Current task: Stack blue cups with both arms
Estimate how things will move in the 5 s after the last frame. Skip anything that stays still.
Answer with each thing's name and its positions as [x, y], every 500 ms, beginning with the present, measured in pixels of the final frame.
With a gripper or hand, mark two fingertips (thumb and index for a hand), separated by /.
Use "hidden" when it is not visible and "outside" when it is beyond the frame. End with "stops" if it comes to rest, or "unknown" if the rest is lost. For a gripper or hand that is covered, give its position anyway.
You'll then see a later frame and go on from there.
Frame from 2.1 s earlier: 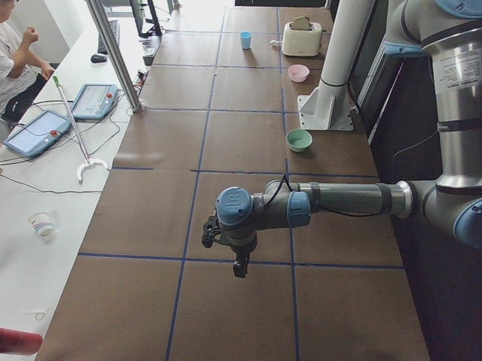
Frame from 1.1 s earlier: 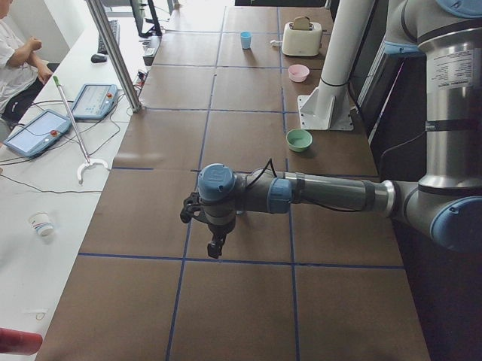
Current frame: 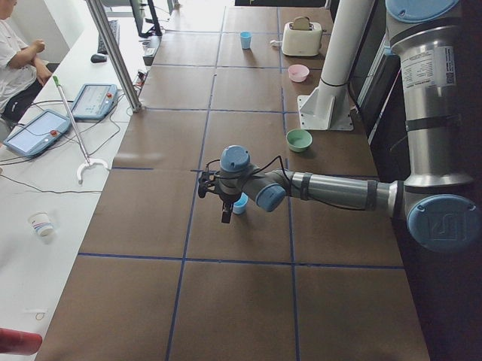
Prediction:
light blue cup: [239, 203] [239, 203] [239, 202] [237, 194] [233, 170] [226, 126] [230, 114] [233, 104] stops
robot's left gripper: [226, 220]/[230, 199] [236, 217]/[238, 197] [241, 220]/[242, 203] [241, 209]/[241, 209] [229, 180]/[229, 179] [226, 130]/[226, 130] [232, 107]/[232, 107] [236, 110]/[236, 105] [234, 109]/[235, 97] [225, 133]/[231, 119] [209, 188]/[221, 169]
robot's right gripper: [252, 2]/outside [252, 2]/outside [252, 2]/outside [252, 2]/outside [252, 2]/outside [252, 2]/outside [252, 2]/outside [252, 2]/outside [252, 3]/outside [249, 4]/outside [243, 6]/[241, 1]

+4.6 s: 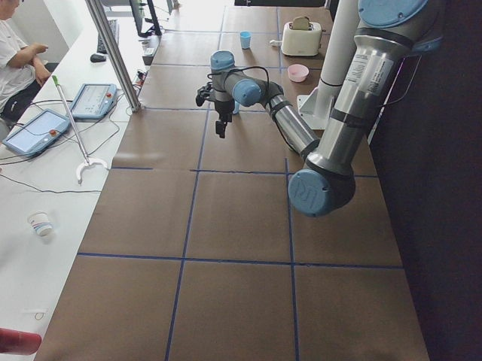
light blue cup: [246, 40] [246, 40] [246, 40] [246, 40] [246, 40] [244, 41] [241, 43] [237, 56] [234, 75] [233, 84] [234, 91]
human hand on the left: [41, 44]/[47, 47] [41, 44]/[47, 47] [41, 44]/[47, 47] [41, 44]/[47, 47] [41, 44]/[47, 47] [41, 43]/[47, 46] [41, 42]/[48, 44] [40, 45]/[48, 49] [39, 50]/[47, 57] [32, 48]/[40, 54] [24, 43]/[30, 46]
human hand on the right: [49, 74]/[44, 84] [49, 74]/[44, 84] [50, 74]/[44, 84] [50, 74]/[44, 84] [50, 74]/[44, 84] [49, 74]/[44, 84] [49, 74]/[44, 83] [50, 73]/[45, 82] [52, 72]/[46, 80] [37, 55]/[34, 56] [16, 33]/[16, 25]
robot's left gripper: [223, 138]/[230, 123] [208, 195]/[220, 175] [225, 256]/[233, 229] [232, 261]/[239, 234] [233, 261]/[240, 234] [235, 262]/[241, 234] [235, 262]/[242, 234] [239, 264]/[245, 237] stops
robot's right gripper: [249, 4]/outside [243, 7]/[241, 1] [242, 14]/[241, 8] [244, 25]/[243, 19] [245, 32]/[245, 26] [247, 36]/[247, 31] [243, 36]/[243, 36] [232, 51]/[232, 50] [231, 70]/[231, 69] [237, 81]/[237, 81] [235, 85]/[235, 85]

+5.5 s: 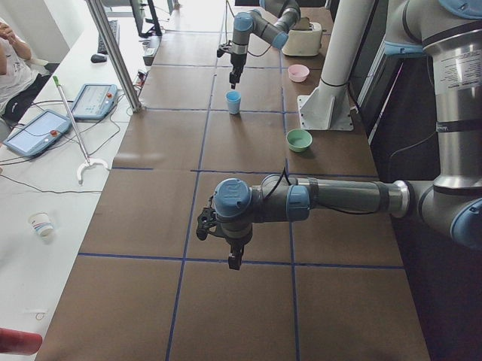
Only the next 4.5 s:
human hand on the left: [6, 26]/[13, 33] [9, 18]/[16, 18] [11, 11]/[17, 3] [0, 11]/[3, 2] [5, 11]/[11, 3] [10, 11]/[19, 3] [9, 12]/[18, 5] [8, 13]/[16, 6] [8, 14]/[15, 8] [37, 76]/[44, 75]
human hand on the right: [5, 27]/[2, 23] [11, 20]/[12, 13] [16, 13]/[20, 4] [4, 13]/[6, 4] [10, 12]/[14, 3] [17, 12]/[22, 3] [16, 13]/[21, 4] [15, 13]/[19, 4] [14, 14]/[18, 5] [18, 55]/[24, 64]
robot's right gripper: [231, 87]/[235, 82] [225, 75]/[229, 66] [229, 36]/[228, 29] [243, 6]/[240, 0] [251, 4]/outside stops

